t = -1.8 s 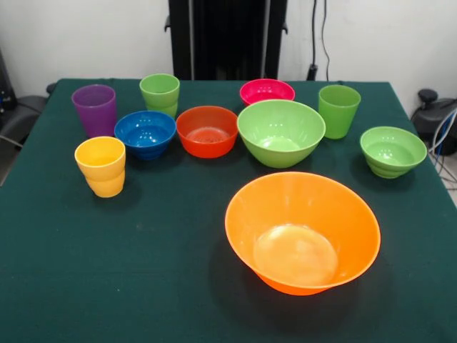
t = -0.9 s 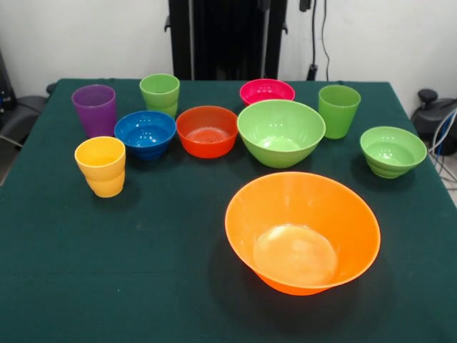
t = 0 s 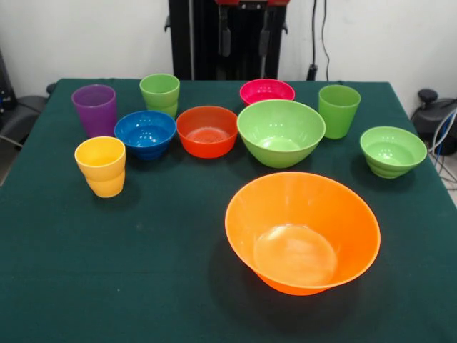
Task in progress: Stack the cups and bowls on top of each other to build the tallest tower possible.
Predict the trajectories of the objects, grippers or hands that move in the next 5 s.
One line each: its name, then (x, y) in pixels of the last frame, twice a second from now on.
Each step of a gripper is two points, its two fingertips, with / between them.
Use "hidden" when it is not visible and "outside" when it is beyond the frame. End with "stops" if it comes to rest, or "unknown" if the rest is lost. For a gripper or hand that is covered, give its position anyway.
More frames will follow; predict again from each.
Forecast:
gripper: (262, 56)/(232, 55) (271, 77)/(241, 79) (276, 88)/(246, 91) (262, 113)/(233, 115) (255, 142)/(225, 145) (250, 164)/(221, 168) (241, 176)/(212, 180) (248, 185)/(220, 190) (247, 189)/(219, 194) (245, 190)/(216, 196) (257, 190)/(230, 197)

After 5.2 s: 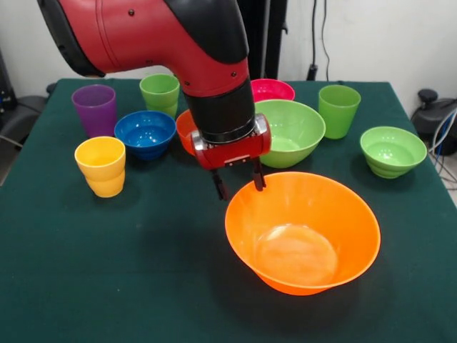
large orange bowl: (302, 233) (300, 232) (299, 233) (316, 199) (325, 200) (331, 205) (329, 201) (325, 187) (305, 169) (290, 140) (288, 111)
gripper: (259, 190)/(232, 198) (264, 190)/(238, 198) (265, 190)/(240, 198) (256, 194)/(256, 194) (258, 194)/(258, 195) (262, 194)/(261, 194) (269, 174)/(269, 174) (267, 154)/(267, 154) (249, 139)/(249, 139) (227, 107)/(227, 107) (232, 66)/(232, 66)

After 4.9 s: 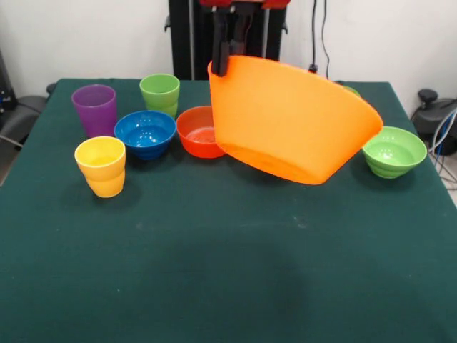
large orange bowl: (289, 119) (286, 79) (227, 46) (171, 38) (139, 47) (95, 57) (51, 76) (26, 106) (34, 130) (67, 150) (105, 153)
gripper: (229, 75)/(229, 75) (234, 17)/(234, 17) outside outside outside outside outside (20, 16)/(20, 16) (31, 52)/(31, 52) (55, 85)/(55, 85) (95, 84)/(95, 84)

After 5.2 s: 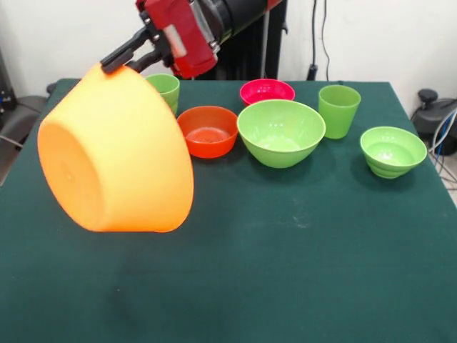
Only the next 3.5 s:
large orange bowl: (116, 152) (96, 141) (53, 143) (36, 143) (55, 139) (92, 139) (108, 157) (114, 163)
gripper: (109, 76)/(109, 76) (87, 53)/(87, 53) (53, 52)/(53, 52) (49, 61)/(49, 61) (78, 51)/(78, 51) (108, 51)/(108, 51) (114, 78)/(114, 78) (117, 92)/(117, 92)

